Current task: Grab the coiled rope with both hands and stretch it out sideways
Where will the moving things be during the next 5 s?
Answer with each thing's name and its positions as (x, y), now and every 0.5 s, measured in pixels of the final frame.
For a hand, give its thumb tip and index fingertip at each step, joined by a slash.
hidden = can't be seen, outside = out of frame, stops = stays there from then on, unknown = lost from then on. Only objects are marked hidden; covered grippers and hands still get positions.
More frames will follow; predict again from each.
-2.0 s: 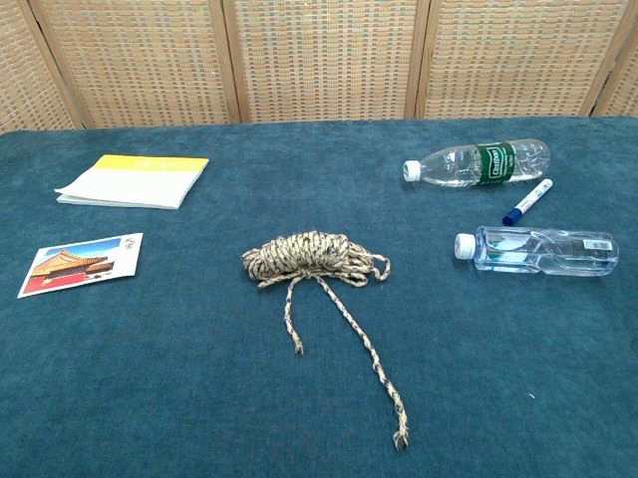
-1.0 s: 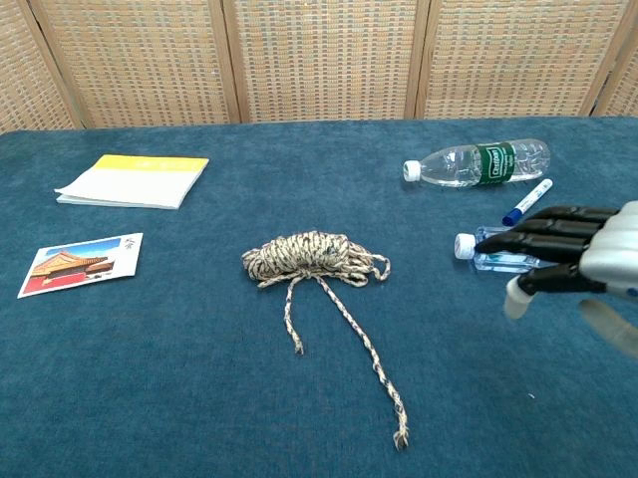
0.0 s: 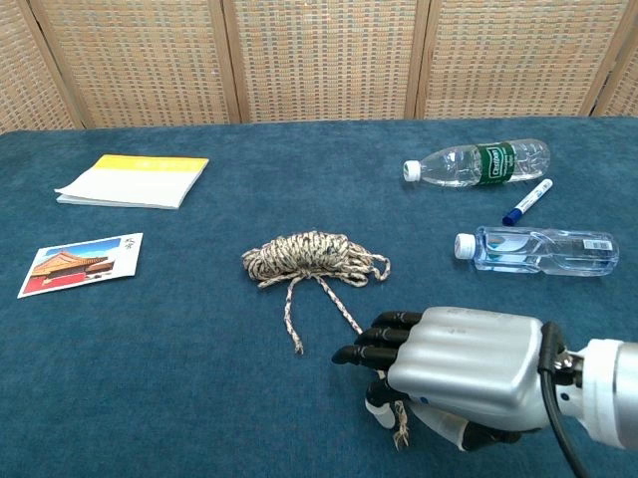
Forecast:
left robot hand: outside outside outside outside outside outside outside outside outside (103, 295)/(158, 234) (203, 300)/(240, 267)
right robot hand: (411, 405)/(389, 424) (427, 394)/(411, 417) (460, 334)/(446, 355) (466, 355)/(430, 327) (452, 355)/(421, 323) (434, 356)/(419, 341) (427, 359)/(416, 349) (423, 356)/(419, 351) (424, 350)/(420, 344) (430, 338)/(426, 332) (434, 324)/(430, 318)

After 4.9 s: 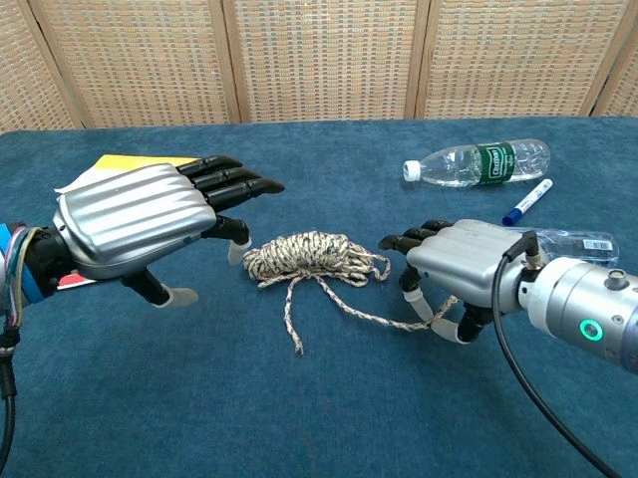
coiled beige rope: (322, 265) (322, 264) (322, 264) (322, 264) (322, 264) (322, 264) (322, 264) (322, 263) (318, 266) (309, 268) (305, 264)
left robot hand: (194, 296)/(233, 261) (238, 315)/(268, 294) (260, 327)/(286, 314) (273, 333)/(297, 322) (285, 336)/(303, 327) (288, 334)/(298, 328) (288, 334)/(294, 330) (282, 327)/(288, 323) (249, 302)/(255, 298) (166, 260)/(172, 255) (86, 241)/(93, 234)
right robot hand: (434, 325)/(430, 319) (436, 319)/(432, 313) (437, 318)/(433, 313) (438, 320)/(434, 315) (438, 320)/(435, 315) (440, 321)/(437, 316) (444, 320)/(440, 315) (447, 316)/(443, 311) (456, 304)/(452, 299) (486, 282)/(481, 277) (535, 266)/(530, 261)

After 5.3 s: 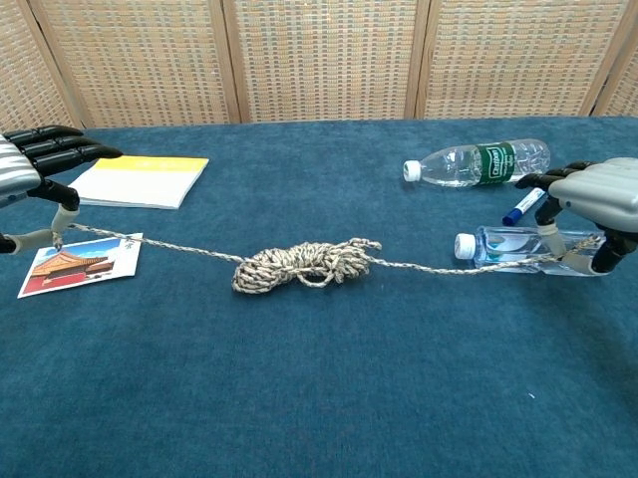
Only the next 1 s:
coiled beige rope: (304, 264) (294, 252) (302, 276)
left robot hand: (51, 237)/(57, 229) (24, 230)/(30, 222) (15, 255)/(86, 168)
right robot hand: (564, 258)/(559, 253) (596, 258)/(591, 253) (599, 285)/(547, 224)

